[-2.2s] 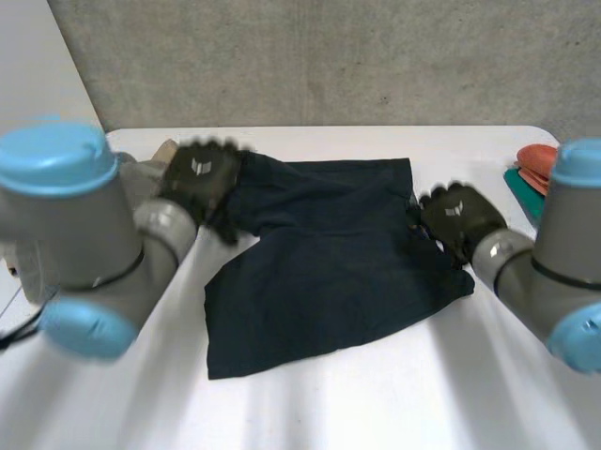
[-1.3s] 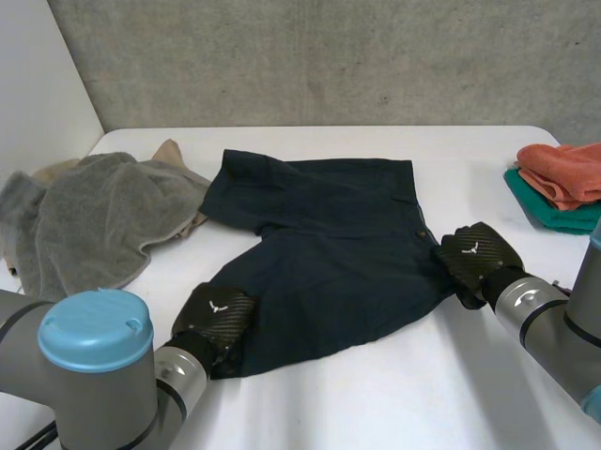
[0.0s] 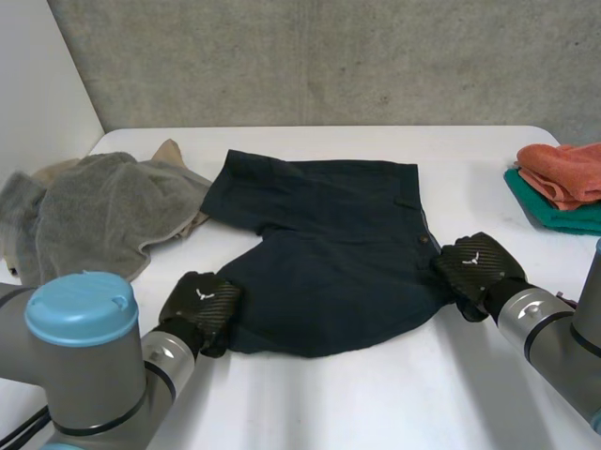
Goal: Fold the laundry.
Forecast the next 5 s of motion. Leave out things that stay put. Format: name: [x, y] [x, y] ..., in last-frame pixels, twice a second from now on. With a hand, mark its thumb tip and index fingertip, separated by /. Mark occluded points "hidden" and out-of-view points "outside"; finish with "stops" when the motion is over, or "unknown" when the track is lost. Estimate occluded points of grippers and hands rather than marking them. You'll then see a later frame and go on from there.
dark navy shorts: [328, 256] [325, 279] [315, 279] [336, 246] [355, 266] [364, 268] [359, 265] [384, 274] [357, 290] [348, 293] [348, 295]
left robot hand: [220, 351]/[237, 303] [209, 348]/[233, 294] [203, 307]/[224, 259] [183, 232]/[200, 191] [212, 211]/[226, 174] [257, 209]/[276, 148] [262, 241]/[286, 167] [253, 238]/[279, 154] [269, 210]/[295, 115] [318, 305]/[336, 232] [320, 219]/[362, 123]
right robot hand: [466, 311]/[435, 265] [489, 345]/[451, 287] [472, 360]/[439, 306] [511, 274]/[473, 219] [498, 244]/[467, 207] [471, 238]/[446, 183] [481, 292]/[458, 248] [433, 264]/[405, 224] [397, 243]/[347, 163] [410, 298]/[387, 224] [398, 291]/[362, 205]

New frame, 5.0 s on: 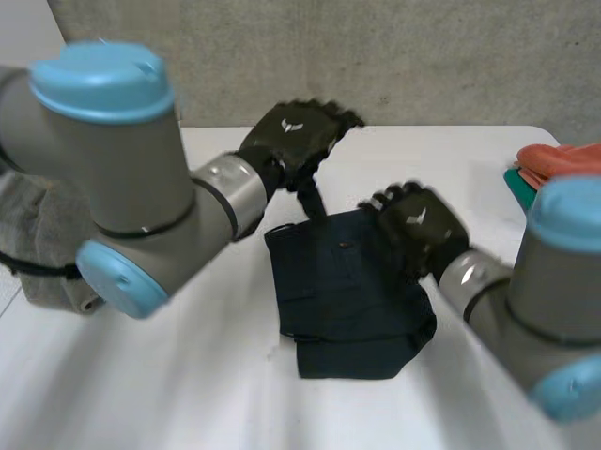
dark navy shorts: [348, 295] [341, 292] [447, 167] [540, 128] [569, 163] stops
gray towel: [96, 222] [96, 222] [96, 222] [96, 222] [96, 222] [96, 222] [97, 222] [98, 222] [142, 237] [217, 261] [291, 285]
left robot hand: [320, 219]/[362, 123] [346, 236]/[408, 135] [346, 217]/[413, 113] [350, 212]/[419, 108] [369, 223]/[446, 114] [281, 167]/[324, 56] [138, 160]/[145, 100] [121, 177]/[131, 127] [153, 172]/[166, 104] [198, 184]/[215, 111] [242, 196]/[264, 118]
right robot hand: [398, 291]/[362, 205] [378, 335]/[349, 253] [481, 195]/[461, 131] [543, 111]/[528, 58] outside outside [433, 262]/[391, 172] [436, 306]/[392, 224] [449, 303]/[408, 220] [463, 301]/[425, 218] [477, 299]/[441, 216]

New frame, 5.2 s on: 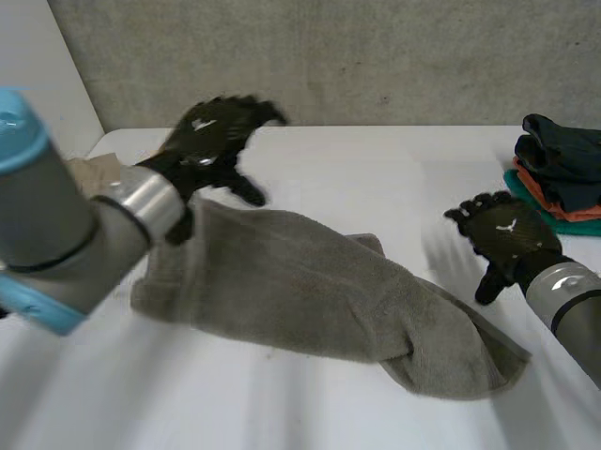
gray towel: [321, 294] [318, 273] [316, 251] [329, 290] [324, 286] [324, 286] [320, 256] [317, 226] [316, 203] [328, 213] [340, 223]
left robot hand: [260, 201]/[284, 121] [214, 192]/[232, 130] [167, 183]/[180, 139] [188, 213]/[200, 188] [203, 267]/[232, 205] [216, 269]/[232, 247] [207, 214]/[220, 186] [197, 159]/[208, 126] [189, 120]/[198, 84] [187, 148]/[196, 115] [185, 176]/[195, 146]
right robot hand: [483, 298]/[448, 215] [512, 269]/[475, 198] [542, 240]/[502, 182] [479, 249]/[450, 213] [464, 269]/[441, 233] [453, 277]/[433, 246] [460, 226]/[445, 189] [467, 175]/[456, 133] [475, 148]/[466, 100] [485, 215]/[469, 160] [495, 283]/[471, 221]

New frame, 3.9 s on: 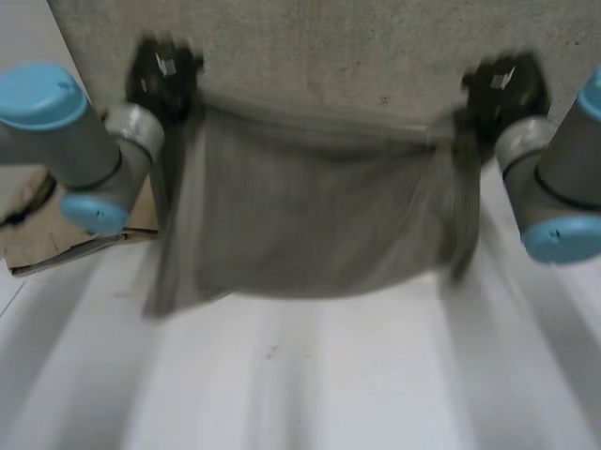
gray towel: [314, 202] [326, 211] [337, 221] [349, 231] [347, 222] [359, 270] [365, 78] [351, 161] [359, 268] [363, 185] [364, 159]
left robot hand: [190, 114]/[198, 78] [187, 142]/[197, 109] [185, 170]/[195, 140] [183, 198]/[193, 171] [177, 193]/[186, 167] [158, 273]/[176, 242] outside [186, 201]/[196, 172] [167, 275]/[188, 246] [153, 145]/[173, 113] [156, 132]/[174, 99]
right robot hand: [473, 134]/[466, 88] [483, 202]/[468, 148] [493, 269]/[471, 209] [503, 337]/[473, 269] [514, 279]/[500, 253] [568, 271]/[539, 239] outside [516, 208]/[502, 176] [561, 276]/[534, 242] outside outside

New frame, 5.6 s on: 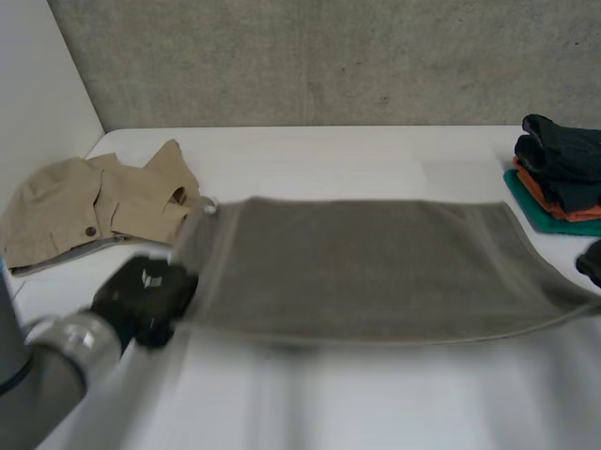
gray towel: [368, 268] [369, 275] [370, 274] [379, 273] [399, 272] [409, 270] [359, 283] [362, 284] [342, 287] [334, 297] [330, 299]
left robot hand: [167, 332]/[189, 296] [185, 280]/[207, 243] [203, 257]/[233, 203] [208, 267]/[244, 196] [201, 277]/[237, 198] [193, 268]/[224, 186] [217, 275]/[252, 195] [279, 292]/[317, 214] [252, 255]/[282, 165] [285, 266]/[306, 181] [300, 293]/[324, 218]
right robot hand: [599, 297]/[580, 266] [584, 262]/[561, 227] [560, 262]/[536, 208] [572, 280]/[550, 226] [543, 272]/[520, 233] [399, 246]/[363, 198] [393, 309]/[353, 244] [434, 315]/[409, 273] [339, 293]/[314, 229] [368, 301]/[341, 212] [372, 330]/[342, 252]

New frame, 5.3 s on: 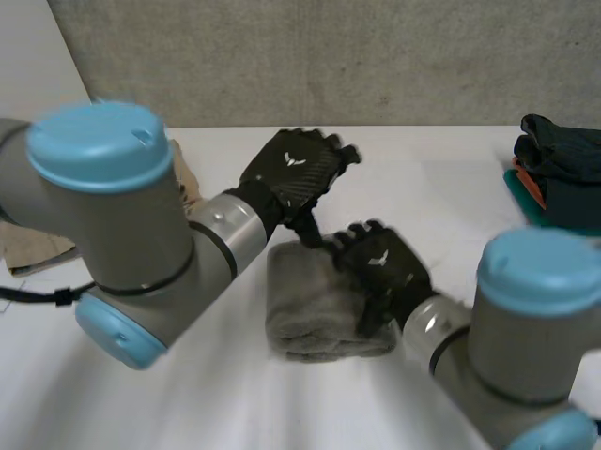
gray towel: [330, 299] [322, 283] [404, 153] [531, 117] [579, 150] stops
tan shorts: [105, 204] [105, 204] [105, 204] [105, 204] [105, 204] [105, 204] [106, 204] [175, 205] [291, 222] [308, 248] [303, 256]
left robot hand: [315, 243]/[357, 157] [327, 259]/[377, 170] [328, 237]/[384, 142] [329, 230]/[388, 134] [339, 242]/[400, 144] [243, 157]/[270, 58] [166, 157]/[176, 92] [224, 191]/[237, 153] [316, 159]/[338, 93] [241, 197]/[278, 114] [151, 240]/[186, 179]
right robot hand: [364, 331]/[328, 246] [352, 322]/[326, 255] [427, 175]/[412, 123] outside outside [516, 109]/[502, 5] [481, 212]/[455, 118] [455, 309]/[419, 225] [485, 290]/[464, 202] [470, 301]/[459, 213] [408, 340]/[391, 261]

